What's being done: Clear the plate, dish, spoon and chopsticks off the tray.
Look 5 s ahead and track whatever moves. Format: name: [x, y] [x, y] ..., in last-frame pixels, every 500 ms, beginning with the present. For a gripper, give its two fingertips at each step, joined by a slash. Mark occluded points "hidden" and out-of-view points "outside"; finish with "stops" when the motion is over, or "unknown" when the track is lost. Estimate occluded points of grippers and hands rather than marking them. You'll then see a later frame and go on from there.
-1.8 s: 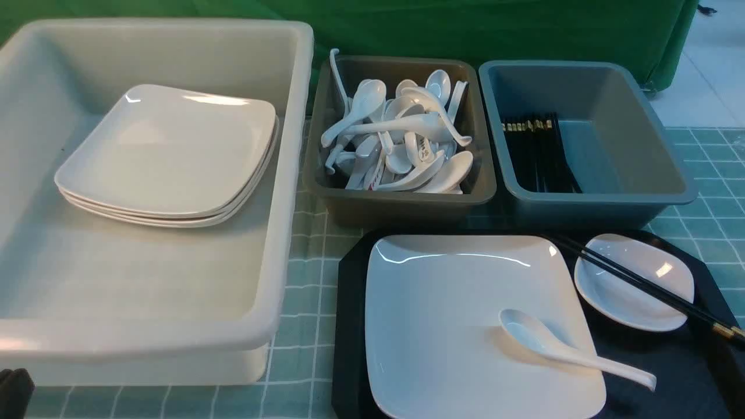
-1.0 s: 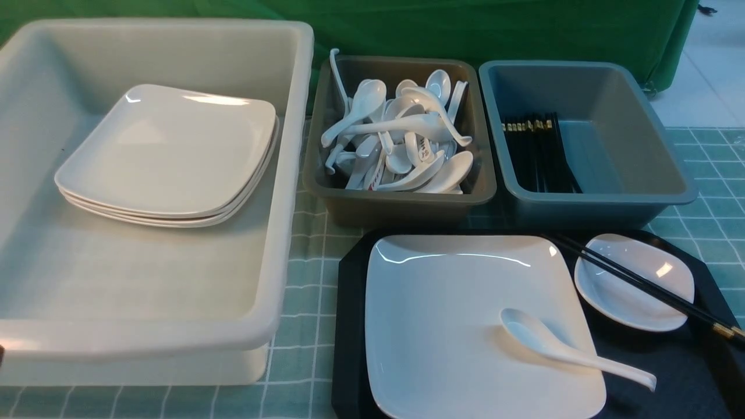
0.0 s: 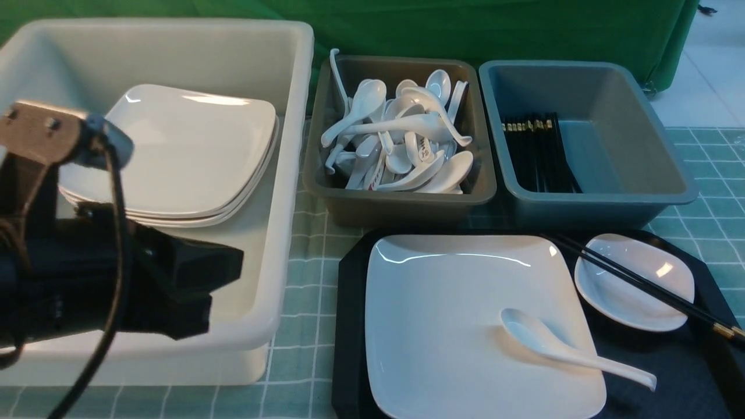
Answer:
pair of black chopsticks: [647, 286] [647, 286] [647, 286] [647, 286] [649, 287] [656, 297] [615, 218] [591, 76] [583, 104] [574, 132] [566, 161]
robot's left gripper: [229, 259]/[231, 260] [248, 260]/[249, 261] [192, 271]/[193, 272] [117, 328]/[118, 331] [116, 329]/[118, 332] [118, 336]/[120, 339] [95, 277]/[96, 280] [53, 205]/[55, 207] [64, 225]/[66, 227] [72, 254]/[74, 257] [72, 254]/[74, 257]
robot's right gripper: outside outside [682, 301]/[697, 293] [654, 294]/[684, 277] [636, 292]/[663, 274] [645, 311]/[651, 306] [605, 240]/[611, 234] [573, 71]/[583, 71] [598, 88]/[633, 86] [676, 270]/[697, 255] [613, 321]/[641, 292]

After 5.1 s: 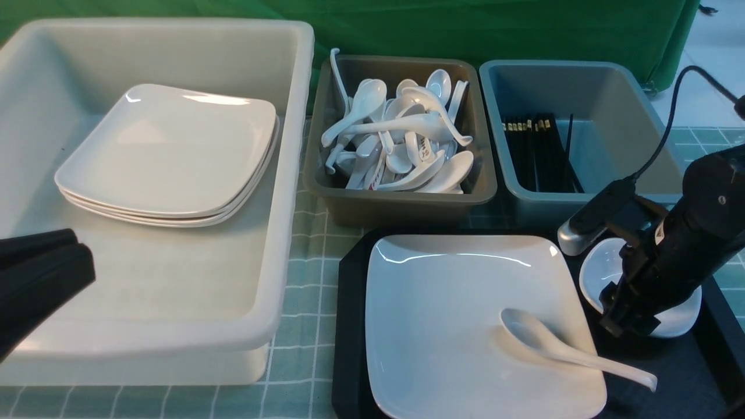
small white dish: [640, 287] [640, 287] [669, 234] [307, 191] [203, 227] [201, 263] [201, 281] stops
robot's left gripper: [72, 254]/[74, 257] [75, 259]/[77, 261] [65, 259]/[67, 261] outside outside outside outside outside [41, 325]/[43, 327] [53, 308]/[54, 311] [55, 309]/[57, 312]
robot's right gripper: [612, 322]/[639, 293] [604, 330]/[624, 305] [656, 282]/[661, 279] [263, 180]/[268, 173] [147, 268]/[150, 262] [183, 290]/[186, 285] [190, 308]/[213, 263] [199, 83]/[218, 61] [594, 335]/[611, 310] [567, 380]/[592, 347] [547, 382]/[568, 349]

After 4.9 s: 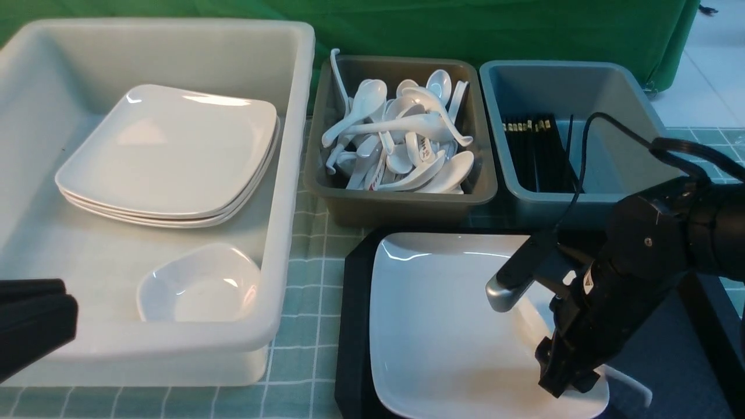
white soup spoon: [573, 350] [566, 357] [445, 64] [367, 140] [367, 140] [367, 140] [367, 140] [367, 140] [367, 140] hidden [367, 140]
white square plate: [487, 326] [487, 326] [487, 326] [487, 326] [487, 326] [487, 326] [490, 325] [496, 323] [516, 317] [530, 145] [207, 110]
robot's left gripper: [55, 309]/[57, 312] [55, 307]/[57, 310] [82, 270]/[84, 272] [166, 269]/[167, 271] [391, 401]/[392, 405] [423, 401]/outside [409, 382]/[399, 415] [440, 401]/[438, 410] [457, 387]/[457, 390] [438, 189]/[439, 195] [160, 119]/[163, 123]
robot's right gripper: [548, 379]/[570, 346] [562, 376]/[571, 364] [428, 82]/[442, 79] [440, 84]/[469, 75] [665, 210]/[671, 206] outside outside outside outside outside outside

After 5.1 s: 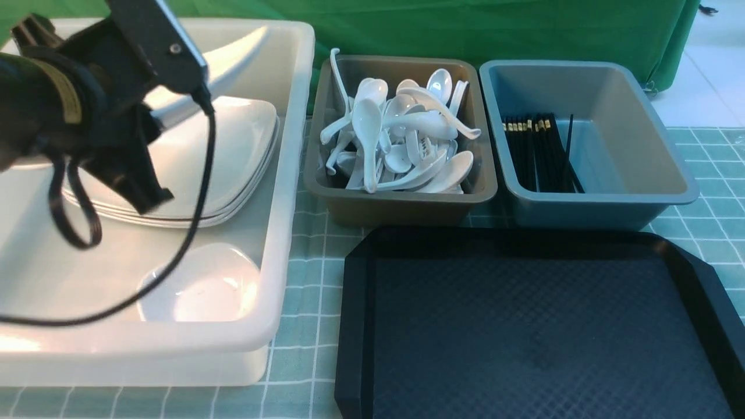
white square plate: [142, 102] [163, 147] [165, 157] stops
robot's left gripper: [149, 119]/[151, 122] [176, 168]/[177, 171] [186, 177]/[202, 207] [206, 85]/[251, 116] [43, 234]/[44, 235] [19, 293]/[20, 295] [18, 293]/[20, 294] [18, 293]/[20, 294] [18, 293]/[20, 294] [18, 293]/[20, 294] outside

